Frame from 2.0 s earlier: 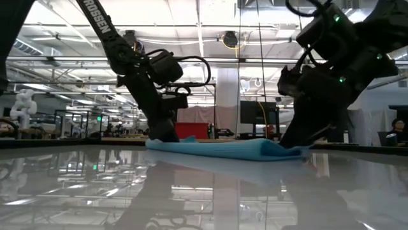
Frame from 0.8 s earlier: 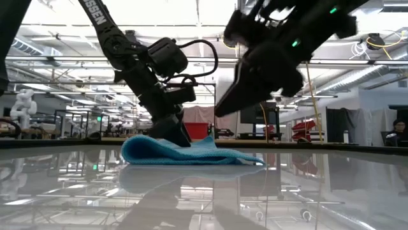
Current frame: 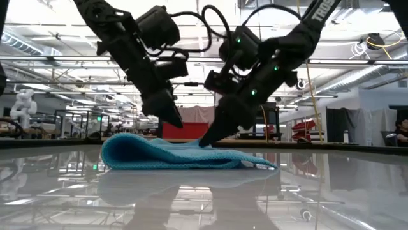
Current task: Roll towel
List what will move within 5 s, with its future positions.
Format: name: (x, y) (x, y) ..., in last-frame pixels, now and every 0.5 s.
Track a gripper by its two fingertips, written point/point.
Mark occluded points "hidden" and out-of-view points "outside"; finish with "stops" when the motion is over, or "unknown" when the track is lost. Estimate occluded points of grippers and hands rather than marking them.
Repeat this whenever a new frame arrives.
blue towel: (184, 154) (196, 153) (209, 153) (222, 152) (232, 152) (235, 152) (235, 152) (236, 151) (241, 133) (254, 102) (253, 94)
robot's left gripper: (181, 120)/(182, 126) (166, 134)/(165, 138) (180, 131)/(181, 134) (182, 114)/(180, 116) (187, 107)/(180, 108) (182, 107)/(163, 115) (191, 137)/(171, 155) (203, 137)/(188, 152) (208, 114)/(207, 114) outside outside
robot's right gripper: (200, 143)/(201, 141) (204, 154)/(206, 152) (221, 165)/(223, 162) (241, 155)/(242, 152) (237, 116)/(237, 115) (288, 109)/(269, 109) (292, 126)/(271, 118) (274, 170)/(260, 158) (271, 129)/(270, 128) outside outside

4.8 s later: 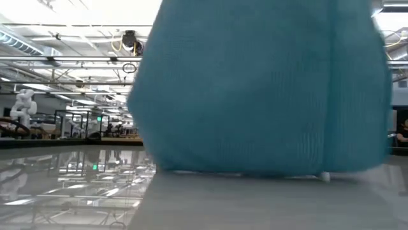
blue towel: (261, 83) (240, 110) (226, 144) (228, 145) (227, 146) (209, 148) (198, 150) (196, 150) (196, 150) (196, 150) (196, 145)
robot's left gripper: outside (215, 53)/(216, 53) (207, 107)/(210, 111) (218, 143)/(215, 145) (217, 154)/(213, 156) (184, 167)/(174, 169) (176, 154)/(163, 154) (183, 114)/(169, 111) (170, 137)/(149, 146) (164, 149)/(157, 152) (167, 136)/(164, 137)
robot's right gripper: outside (260, 54)/(259, 54) (285, 121)/(284, 119) (256, 111)/(256, 112) (251, 143)/(252, 143) (263, 151)/(265, 149) (274, 131)/(276, 130) (268, 106)/(266, 107) (263, 112)/(259, 112) (263, 109)/(259, 110) (267, 113)/(262, 114)

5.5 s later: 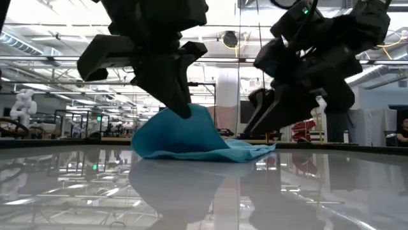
blue towel: (195, 139) (197, 144) (199, 148) (201, 151) (202, 152) (204, 152) (198, 152) (193, 153) stops
robot's left gripper: (190, 113)/(189, 114) (216, 98)/(216, 99) (218, 140)/(217, 141) (228, 142)/(227, 142) (229, 164)/(229, 165) (220, 174)/(219, 175) (175, 190)/(173, 191) (154, 194)/(152, 195) stops
robot's right gripper: (252, 133)/(246, 133) (256, 156)/(249, 155) (252, 161)/(246, 159) (252, 161)/(246, 160) (253, 162)/(247, 161) (277, 151)/(268, 149) (285, 125)/(281, 120) (282, 150)/(277, 145) (278, 149)/(275, 145) (277, 149)/(274, 145) (273, 145)/(273, 145)

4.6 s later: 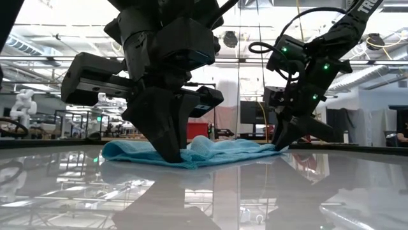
blue towel: (192, 153) (193, 152) (198, 151) (202, 153) (199, 153) (198, 153) (199, 153) (199, 153) (195, 153) (205, 152) (210, 152)
robot's left gripper: (156, 194)/(153, 195) (156, 194)/(154, 195) (157, 194)/(155, 194) (156, 193)/(154, 193) (157, 175)/(149, 176) (149, 143)/(123, 140) (169, 135)/(154, 140) (166, 158)/(155, 162) (164, 160)/(154, 163) (175, 156)/(165, 160) (206, 138)/(200, 141)
robot's right gripper: (276, 149)/(273, 145) (274, 144)/(274, 144) (288, 139)/(288, 139) (301, 143)/(295, 138) (266, 97)/(262, 97) (241, 137)/(237, 135) (245, 153)/(240, 148) (246, 110)/(239, 110) (238, 156)/(235, 151) (261, 159)/(252, 151) (270, 116)/(262, 114)

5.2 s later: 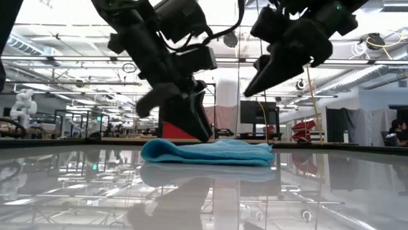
blue towel: (208, 153) (223, 153) (238, 154) (242, 154) (245, 155) (245, 156) (245, 158) (244, 158) (242, 157) (247, 154) (254, 152)
robot's left gripper: (211, 133)/(206, 138) (221, 135)/(219, 139) (213, 149)/(213, 152) (225, 138)/(226, 141) (211, 149)/(205, 152) (215, 112)/(209, 119) (213, 96)/(211, 102) (215, 123)/(217, 126) (205, 149)/(206, 150) (203, 147)/(204, 148) (194, 140)/(196, 142)
robot's right gripper: (253, 93)/(247, 96) (224, 134)/(223, 135) (264, 163)/(255, 157) (284, 111)/(271, 111) (320, 108)/(292, 104) (332, 134)/(301, 124) (275, 99)/(268, 96) (238, 124)/(240, 121) (235, 138)/(236, 138) (241, 157)/(242, 156) (246, 145)/(249, 144)

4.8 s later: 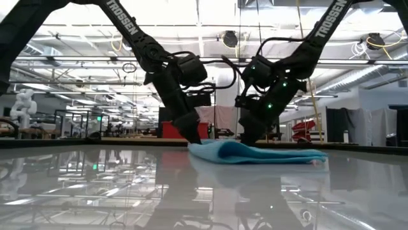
blue towel: (254, 153) (255, 151) (255, 151) (255, 151) (255, 152) (254, 153) (255, 153) (260, 151) (265, 148) (265, 148) (256, 148)
robot's left gripper: (198, 145)/(200, 147) (201, 114)/(203, 115) (216, 77)/(212, 74) (227, 117)/(221, 119) (231, 138)/(222, 145) (214, 157)/(204, 164) (213, 161)/(208, 166) (211, 164)/(211, 164) (213, 147)/(213, 147) (217, 143)/(217, 142) (203, 151)/(204, 151)
robot's right gripper: (243, 152)/(246, 150) (242, 104)/(244, 105) (298, 77)/(287, 83) (322, 111)/(305, 111) (313, 161)/(292, 155) (303, 169)/(298, 167) (297, 160)/(296, 160) (312, 151)/(312, 151) (315, 145)/(315, 145) (322, 152)/(322, 153) (322, 147)/(319, 158)

